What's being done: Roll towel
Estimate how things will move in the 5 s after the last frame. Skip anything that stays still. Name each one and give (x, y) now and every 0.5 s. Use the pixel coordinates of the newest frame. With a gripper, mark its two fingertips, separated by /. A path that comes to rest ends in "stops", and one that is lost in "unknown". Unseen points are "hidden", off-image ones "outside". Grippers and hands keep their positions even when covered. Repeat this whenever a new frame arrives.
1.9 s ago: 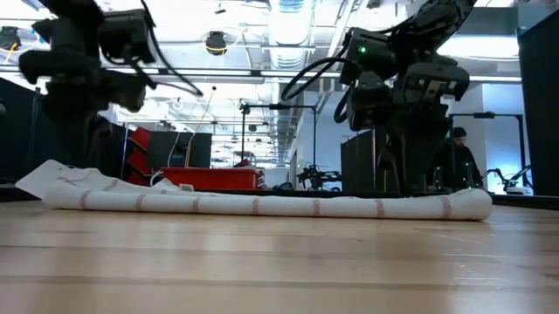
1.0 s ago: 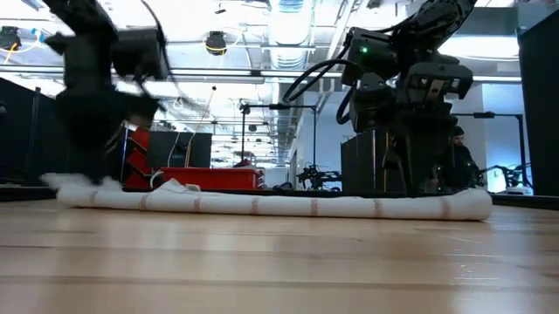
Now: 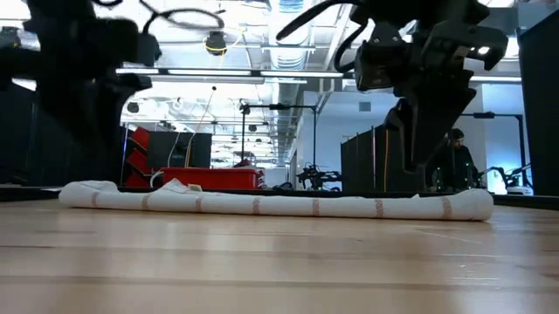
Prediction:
white towel with red checks: (274, 204) (274, 204) (274, 204) (273, 205) (273, 205) (282, 205) (287, 188) (290, 183) (291, 182) (289, 189) (293, 192)
robot's left gripper: (113, 151)/(101, 153) (121, 183)/(109, 187) (130, 181)/(112, 189) (133, 197)/(115, 207) (141, 202)/(129, 211) (123, 209)/(123, 209) (100, 179)/(100, 179) (157, 146)/(157, 146) (175, 158)/(175, 158) (170, 200)/(170, 200) (186, 188)/(185, 187)
robot's right gripper: (415, 163)/(409, 169) (418, 174)/(414, 179) (422, 172)/(411, 183) (433, 227)/(421, 228) (431, 227)/(420, 226) (444, 230)/(444, 230) (494, 194)/(493, 195) (466, 168)/(466, 169) (424, 183)/(424, 184) (403, 180)/(403, 181) (403, 186)/(405, 190)

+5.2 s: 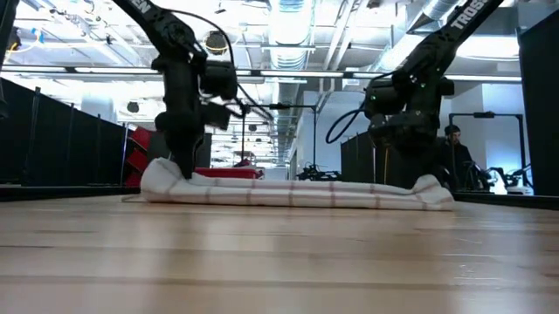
white towel with red checks: (295, 192) (296, 193) (297, 196) (291, 198) (295, 200) (312, 200) stops
robot's left gripper: (190, 177)/(188, 176) (202, 129)/(198, 128) (201, 178)/(197, 180) (175, 202)/(172, 204) (149, 190)/(143, 192) (194, 118)/(190, 119) (169, 145)/(157, 150) (176, 178)/(164, 188) (171, 188)/(159, 196) (172, 203)/(159, 218) (175, 204)/(175, 205)
robot's right gripper: (406, 190)/(410, 196) (386, 151)/(384, 158) (402, 204)/(399, 206) (404, 206)/(399, 207) (433, 212)/(421, 214) (437, 172)/(423, 176) (452, 169)/(436, 172) (449, 210)/(435, 208) (445, 210)/(428, 207) (445, 220)/(427, 214) (438, 224)/(431, 220)

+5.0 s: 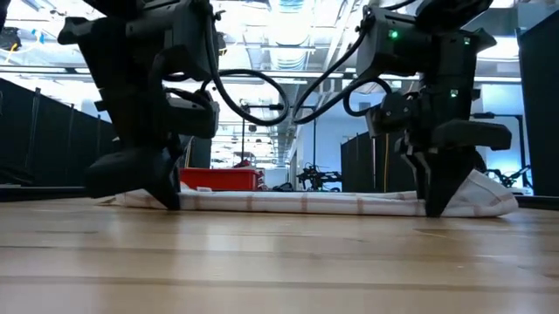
white towel with red checks: (314, 202) (326, 199) (324, 184) (324, 177) (327, 189) (325, 194) (320, 194) (315, 194) stops
robot's left gripper: (175, 204)/(175, 205) (150, 200)/(150, 200) (137, 147)/(137, 147) (155, 145)/(155, 145) (166, 179)/(166, 179) (182, 192)/(182, 192) (163, 190)/(160, 188) (183, 177)/(180, 176) (178, 175)/(175, 175) (203, 144)/(200, 148) (197, 121)/(192, 121)
robot's right gripper: (438, 224)/(431, 220) (462, 227)/(461, 227) (492, 199)/(491, 199) (444, 148)/(444, 149) (444, 188)/(445, 188) (460, 212)/(460, 212) (460, 186)/(460, 191) (461, 206)/(460, 208) (451, 189)/(451, 191) (417, 147)/(416, 154) (422, 140)/(417, 148)

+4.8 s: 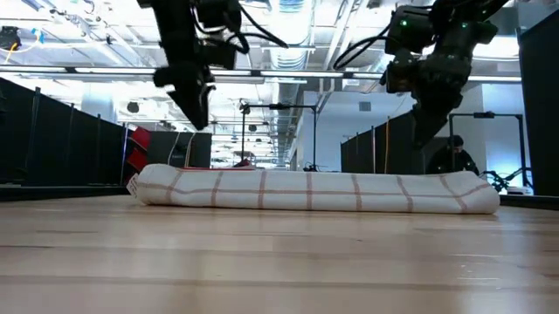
white towel with red checks: (314, 190) (314, 190) (314, 190) (313, 192) (306, 194) (298, 191) (316, 179) (310, 181) (307, 186) (309, 195) (307, 193)
robot's left gripper: (205, 126)/(201, 128) (194, 112)/(183, 117) (201, 165)/(190, 179) (198, 191)/(190, 206) (193, 209)/(193, 210) (172, 187)/(172, 187) (163, 157)/(163, 157) (177, 158)/(177, 158) (175, 184)/(175, 184) (178, 199)/(178, 199) (180, 179)/(177, 179)
robot's right gripper: (417, 143)/(415, 150) (433, 139)/(420, 144) (449, 195)/(436, 190) (445, 219)/(433, 211) (430, 216)/(428, 214) (441, 213)/(441, 213) (469, 171)/(468, 172) (437, 161)/(437, 161) (428, 186)/(428, 187) (425, 206)/(425, 208) (413, 173)/(415, 181)

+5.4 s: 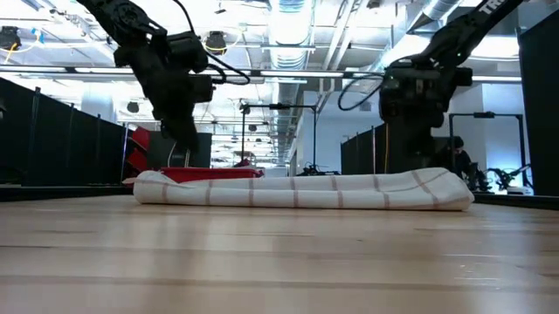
robot's left gripper: (196, 152)/(197, 146) (180, 166)/(181, 154) (176, 180)/(177, 168) (156, 198)/(157, 187) (200, 158)/(201, 145) (195, 185)/(198, 175) (179, 205)/(182, 195) (197, 178)/(200, 166) (256, 106)/(257, 91) (282, 121)/(281, 102) (282, 148)/(282, 130)
robot's right gripper: (401, 150)/(402, 159) (396, 141)/(395, 155) (416, 174)/(417, 187) (439, 193)/(441, 205) (387, 144)/(387, 157) (368, 182)/(371, 194) (393, 193)/(396, 205) (384, 164)/(386, 176) (309, 131)/(310, 145) (295, 141)/(297, 155) (303, 164)/(307, 177)

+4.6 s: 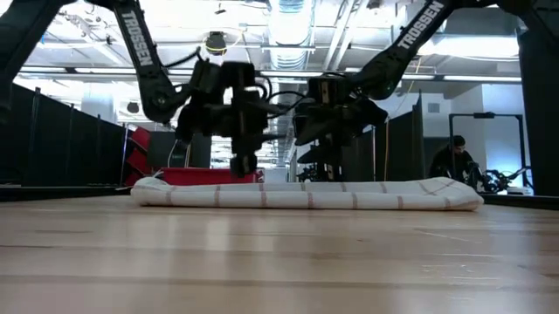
white towel with red checks: (307, 195) (314, 196) (323, 196) (330, 195) (327, 196) (321, 196) (314, 197) (302, 196) (286, 194) stops
robot's left gripper: (282, 132)/(282, 114) (280, 153)/(281, 135) (278, 158)/(279, 140) (275, 130)/(275, 113) (210, 175)/(212, 170) (180, 198)/(181, 196) (159, 204)/(159, 202) (148, 201)/(149, 199) (164, 176)/(166, 172) (217, 71)/(217, 71) (203, 17)/(203, 17)
robot's right gripper: (298, 144)/(300, 158) (306, 175)/(310, 188) (342, 190)/(347, 202) (330, 140)/(330, 150) (399, 183)/(398, 187) (423, 204)/(422, 207) (416, 202)/(416, 205) (425, 201)/(425, 204) (391, 153)/(392, 158) (381, 77)/(381, 79) (384, 9)/(384, 9)

